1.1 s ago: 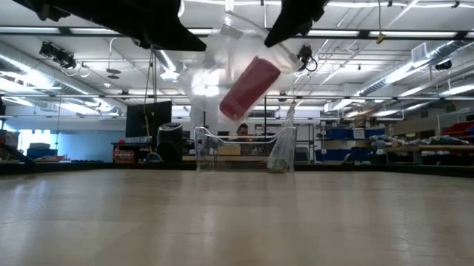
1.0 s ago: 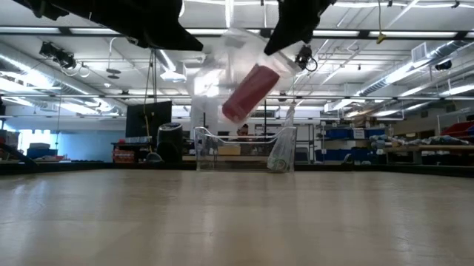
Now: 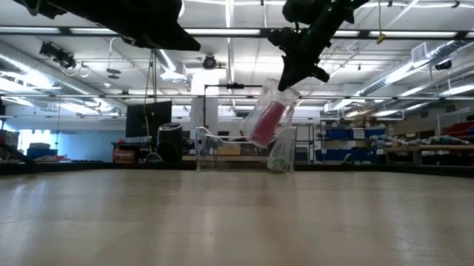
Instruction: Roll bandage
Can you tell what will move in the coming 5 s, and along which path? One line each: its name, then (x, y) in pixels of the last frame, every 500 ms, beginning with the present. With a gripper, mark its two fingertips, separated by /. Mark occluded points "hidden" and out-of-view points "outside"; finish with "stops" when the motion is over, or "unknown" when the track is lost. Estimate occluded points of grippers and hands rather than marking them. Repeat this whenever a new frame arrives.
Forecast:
clear bag with red bandage roll: (270, 115) (274, 129) (269, 142) stops
robot's left gripper: (192, 47)/(200, 48) (197, 48)/(204, 46) (195, 59)/(202, 58) (214, 57)/(216, 55) (217, 34)/(217, 33) (165, 35)/(165, 34) (141, 62)/(141, 62) (127, 71)/(127, 71) (119, 60)/(119, 60) (122, 67)/(122, 67) (125, 80)/(125, 80)
robot's right gripper: (280, 89)/(280, 89) (282, 109)/(282, 109) (277, 113)/(280, 115) (268, 89)/(271, 92) (258, 81)/(258, 81) (312, 68)/(312, 68) (351, 74)/(351, 74) (369, 78)/(369, 78) (367, 49)/(367, 49) (362, 83)/(362, 83) (360, 98)/(360, 99)

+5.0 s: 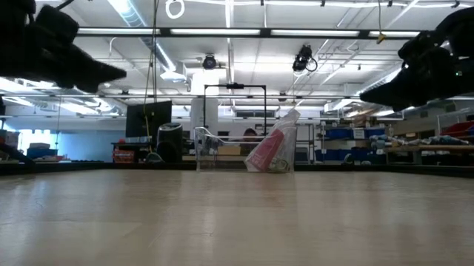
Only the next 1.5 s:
robot's left gripper: (125, 80)/(125, 80) (97, 41)/(96, 40) (102, 37)/(101, 37) (102, 37)/(101, 37)

